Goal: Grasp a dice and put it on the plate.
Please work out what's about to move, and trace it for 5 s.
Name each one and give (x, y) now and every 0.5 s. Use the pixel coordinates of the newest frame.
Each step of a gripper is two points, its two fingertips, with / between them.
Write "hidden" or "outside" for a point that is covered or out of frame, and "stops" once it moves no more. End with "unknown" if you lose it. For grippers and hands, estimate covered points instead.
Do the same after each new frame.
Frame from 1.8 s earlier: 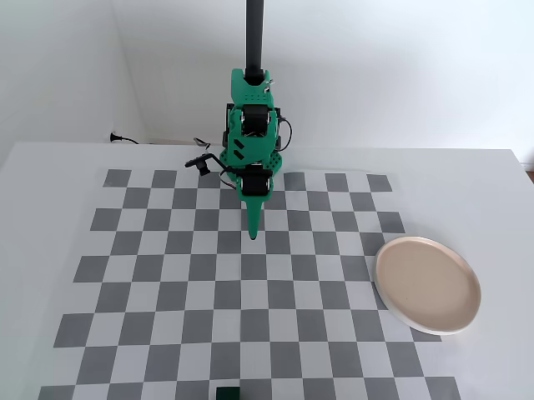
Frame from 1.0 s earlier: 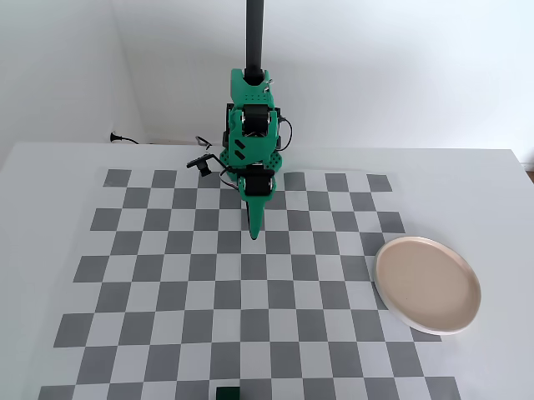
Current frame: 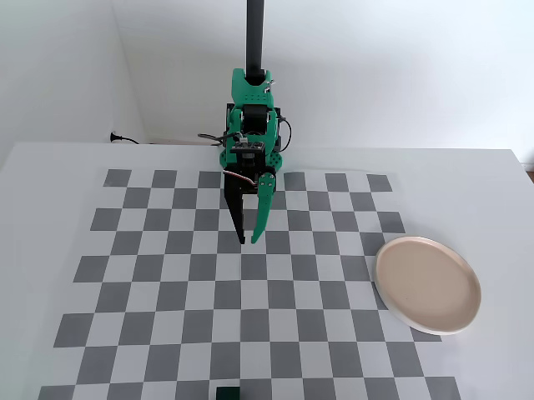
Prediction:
gripper: (244, 245)/(248, 246) (241, 246)/(281, 248) (237, 261)/(282, 264) (232, 296)/(283, 300) (210, 321)/(262, 329) (200, 350)/(251, 359) (204, 380)/(254, 388) (204, 396)/outside outside outside outside

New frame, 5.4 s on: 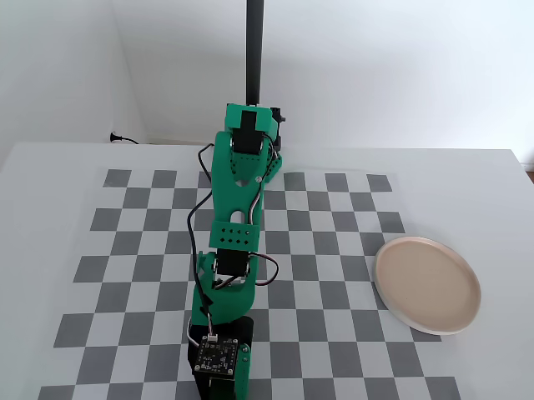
dark green dice: (222, 393) (284, 382) (353, 348) (407, 307) (429, 270) (453, 254) (441, 266) (424, 280) stops
gripper: outside outside (340, 371)/(363, 366) (403, 329)/(420, 319) (422, 290)/(434, 279) (456, 274)/(465, 262) (436, 282)/(445, 271) (422, 297)/(436, 284) (421, 301)/(440, 283) (434, 289)/(457, 270) (395, 265)/(402, 261)

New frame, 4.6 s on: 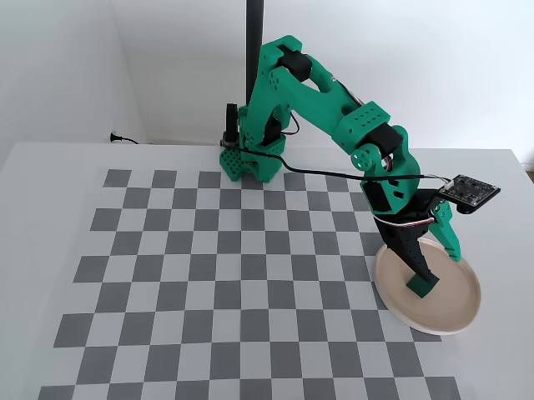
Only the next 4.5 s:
gripper: (433, 283)/(457, 265) (382, 260)/(383, 260) (331, 250)/(331, 250) (298, 245)/(298, 245) (284, 240)/(284, 240) (279, 244)/(279, 244) (262, 244)/(262, 244) (247, 240)/(247, 240) stops

